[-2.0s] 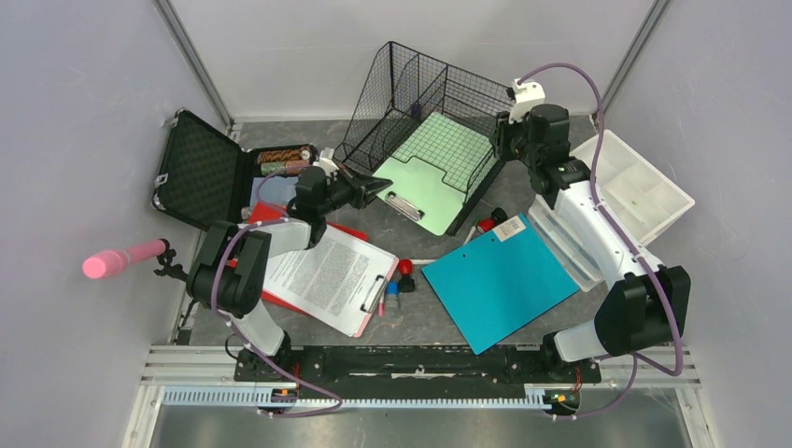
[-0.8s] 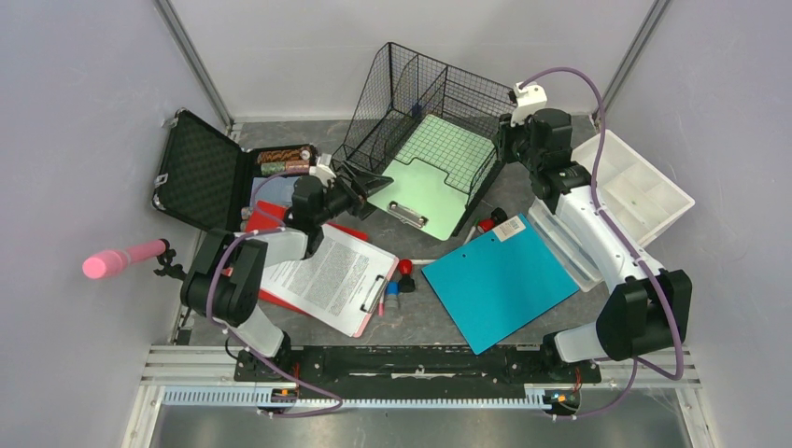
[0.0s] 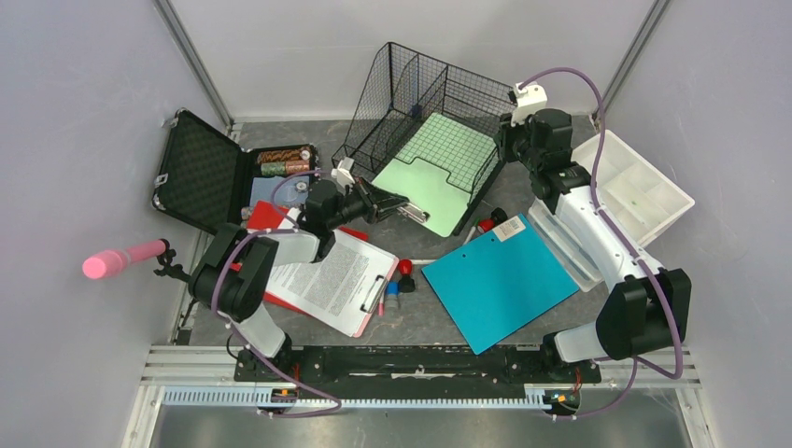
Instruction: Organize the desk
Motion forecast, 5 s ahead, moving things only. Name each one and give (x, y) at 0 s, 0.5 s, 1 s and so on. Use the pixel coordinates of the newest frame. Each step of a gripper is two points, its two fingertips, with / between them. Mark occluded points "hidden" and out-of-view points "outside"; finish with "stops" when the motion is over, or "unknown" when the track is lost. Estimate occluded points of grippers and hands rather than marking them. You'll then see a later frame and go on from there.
robot's left gripper: (408, 200)/(408, 199) (411, 200)/(412, 199) (403, 196)/(403, 195) (415, 195)/(415, 194) (420, 197)/(421, 194) (425, 191)/(426, 190) (406, 193)/(412, 177) (374, 167)/(394, 161) (395, 143)/(421, 146) (406, 146)/(423, 148) (411, 145)/(420, 146)
robot's right gripper: (493, 136)/(501, 134) (497, 135)/(503, 133) (491, 136)/(494, 135) (496, 134)/(497, 134) (472, 147)/(472, 147) (472, 148)/(472, 148) (466, 165)/(480, 154) (439, 199)/(451, 174) (430, 228)/(439, 199) (433, 222)/(442, 196) (438, 215)/(445, 192)

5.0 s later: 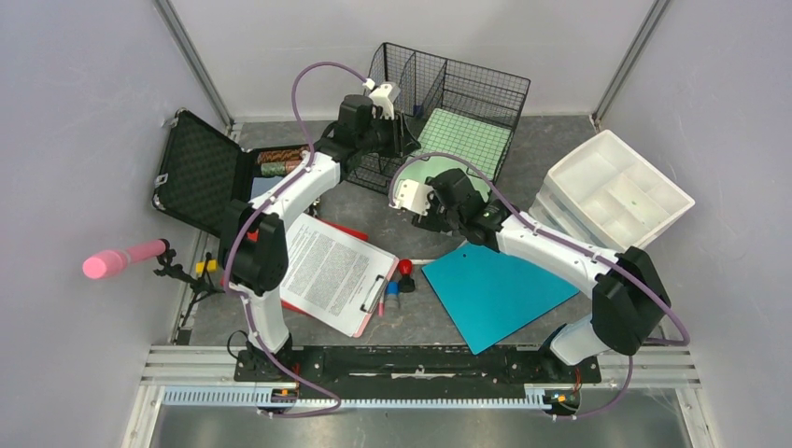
robot's right gripper: (438, 215)/(445, 192) (435, 210)/(439, 199) (433, 208)/(437, 199) (433, 205)/(438, 196) (433, 198)/(439, 189) (429, 202)/(435, 194) stops

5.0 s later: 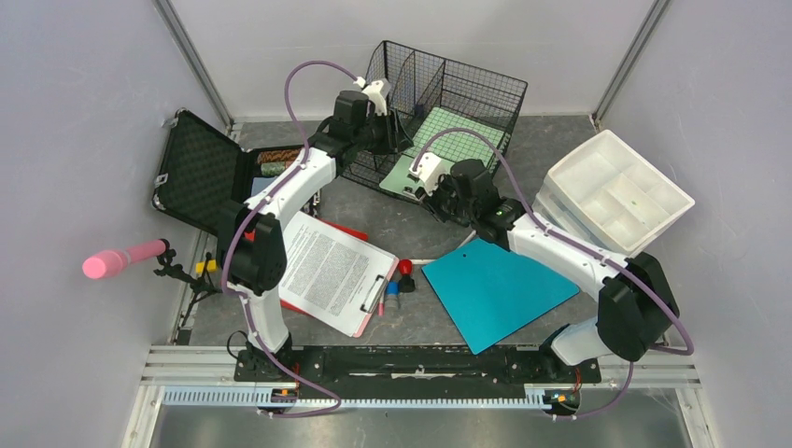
green clipboard: (442, 158) (440, 158) (441, 159) (447, 161) (457, 166) (459, 169) (459, 170) (459, 172) (459, 170) stops
robot's left gripper: (403, 146)/(414, 146) (401, 148)/(415, 148) (400, 148)/(415, 148) (405, 151)/(420, 151) (414, 157)/(429, 157) stops
robot's right gripper: (423, 199)/(429, 191) (419, 200)/(426, 193) (417, 198)/(426, 188) (428, 204)/(450, 181) (449, 216)/(473, 188) (460, 221)/(481, 190) (471, 224)/(493, 193) (496, 210)/(520, 199) (485, 215)/(496, 212) (487, 214)/(488, 214) (484, 206)/(485, 206)

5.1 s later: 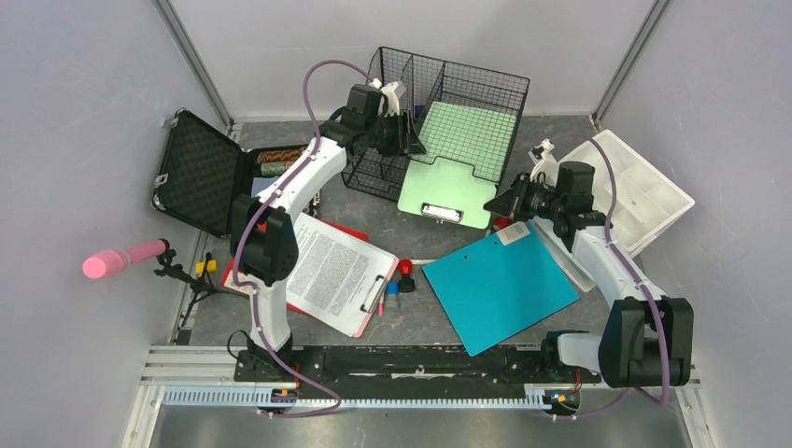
green clipboard: (457, 165) (460, 156) (460, 158) (460, 158) (460, 158) (460, 158) (461, 155) (462, 150) (463, 145) stops
robot's left gripper: (414, 154)/(426, 153) (415, 155)/(427, 154) (417, 155)/(429, 154) (417, 155)/(429, 154) (417, 155)/(429, 154) (417, 155)/(429, 154) (417, 155)/(429, 154) (417, 155)/(429, 154) (417, 155)/(429, 154) (411, 154)/(429, 153) (352, 147)/(379, 146)
robot's right gripper: (484, 204)/(485, 205) (490, 191)/(491, 192) (488, 195)/(499, 196) (491, 207)/(507, 202) (467, 221)/(473, 213) (439, 229)/(443, 221) (439, 203)/(443, 197) (440, 193)/(444, 188) (442, 181)/(449, 172) (449, 190)/(464, 169) (438, 240)/(448, 209)

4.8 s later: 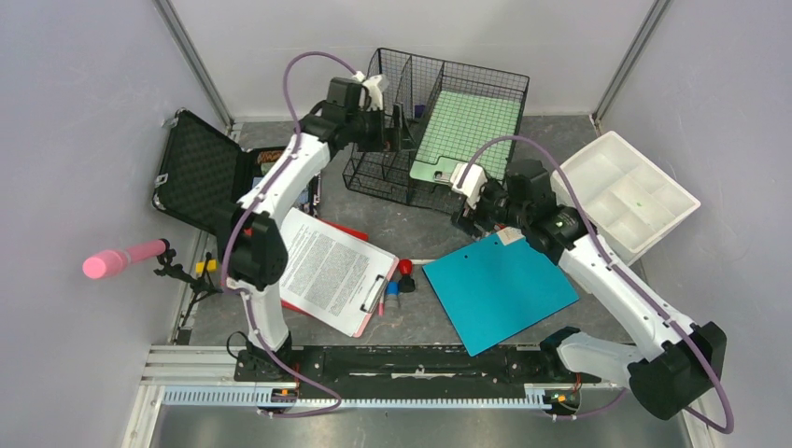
pink clipboard with printed paper: (323, 275) (323, 275) (323, 275) (323, 275) (322, 276) (322, 276) (322, 276) (322, 276) (322, 277) (327, 253) (334, 221)
robot's left gripper: (387, 147)/(414, 146) (298, 202)/(329, 211) (274, 260)/(294, 290) (276, 278)/(291, 310) (279, 272)/(295, 304) (280, 272)/(297, 303) (280, 280)/(292, 314) (280, 284)/(291, 318) (281, 279)/(292, 312) (277, 272)/(288, 306) (275, 221)/(288, 259)
robot's right gripper: (451, 221)/(464, 192) (404, 271)/(407, 241) (375, 261)/(382, 234) (376, 268)/(384, 244) (376, 273)/(381, 256) (377, 263)/(382, 248) (377, 267)/(382, 251) (375, 274)/(380, 259) (369, 269)/(371, 261) (370, 264)/(370, 264) (382, 232)/(382, 232)

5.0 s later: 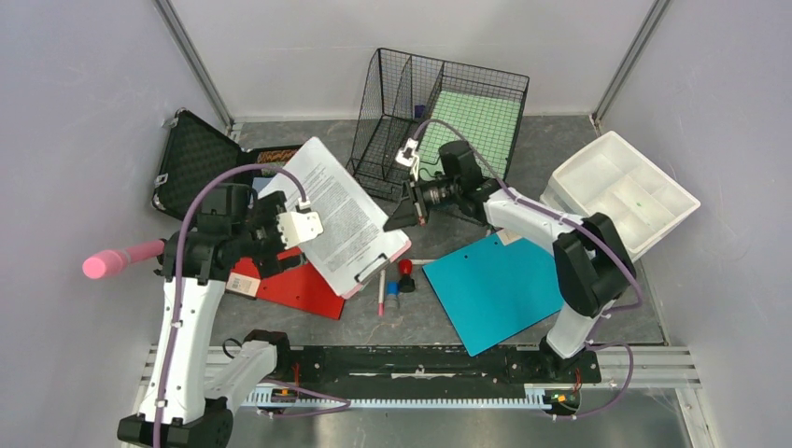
pink clipboard with printed paper: (334, 218) (386, 147) (454, 110) (482, 114) (481, 126) (472, 128) (468, 129) (472, 129) (476, 125) (477, 121) (478, 118)
robot's left gripper: (276, 219)/(289, 257) (285, 201)/(306, 238) (299, 185)/(324, 216) (317, 176)/(341, 204) (345, 181)/(366, 210) (362, 180)/(382, 209) (396, 175)/(417, 200) (422, 169)/(447, 189) stops
robot's right gripper: (383, 228)/(383, 228) (421, 170)/(421, 170) (490, 149)/(490, 149) (509, 155)/(509, 155) (505, 159)/(505, 159) (497, 149)/(499, 154) (490, 144)/(500, 154) (488, 148)/(504, 157) (488, 144)/(507, 151) (496, 138)/(522, 140) (487, 144)/(516, 140)

